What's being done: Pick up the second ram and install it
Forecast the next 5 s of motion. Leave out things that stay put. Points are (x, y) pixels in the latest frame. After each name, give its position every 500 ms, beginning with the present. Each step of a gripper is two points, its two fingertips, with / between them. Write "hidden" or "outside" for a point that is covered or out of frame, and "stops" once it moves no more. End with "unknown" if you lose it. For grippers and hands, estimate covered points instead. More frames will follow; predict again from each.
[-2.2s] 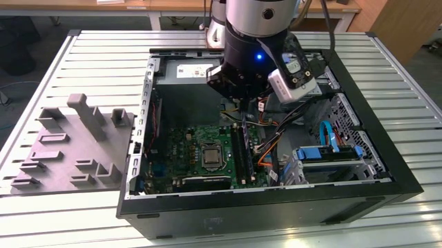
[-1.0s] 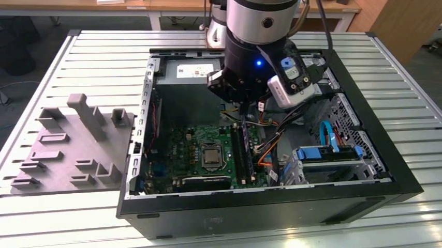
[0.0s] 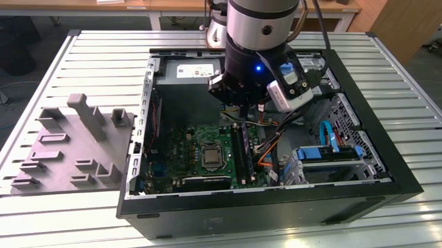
RAM stick: (244, 128) (244, 129) (244, 131) (244, 131) (244, 132) (244, 133) (244, 134) (244, 135) stops
gripper: (244, 116)/(243, 116) (244, 117)/(243, 117) (244, 118)/(243, 118) (244, 119)/(243, 119) (244, 119)/(243, 120) (244, 121)/(243, 121) (244, 121)/(243, 121) (244, 124)/(242, 124) (243, 125)/(242, 125) (243, 128)/(242, 128) (243, 128)/(242, 128)

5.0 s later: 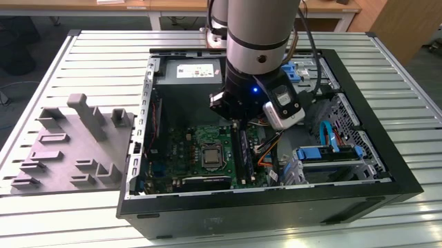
RAM stick: (244, 138) (244, 139) (244, 140) (244, 141) (244, 142) (244, 143) (244, 144) (244, 145) stops
gripper: (243, 128)/(242, 128) (244, 129)/(243, 129) (243, 131)/(242, 131) (243, 132)/(242, 132) (243, 134)/(242, 134) (242, 135)/(241, 135) (242, 136)/(241, 136) (242, 138)/(241, 138) stops

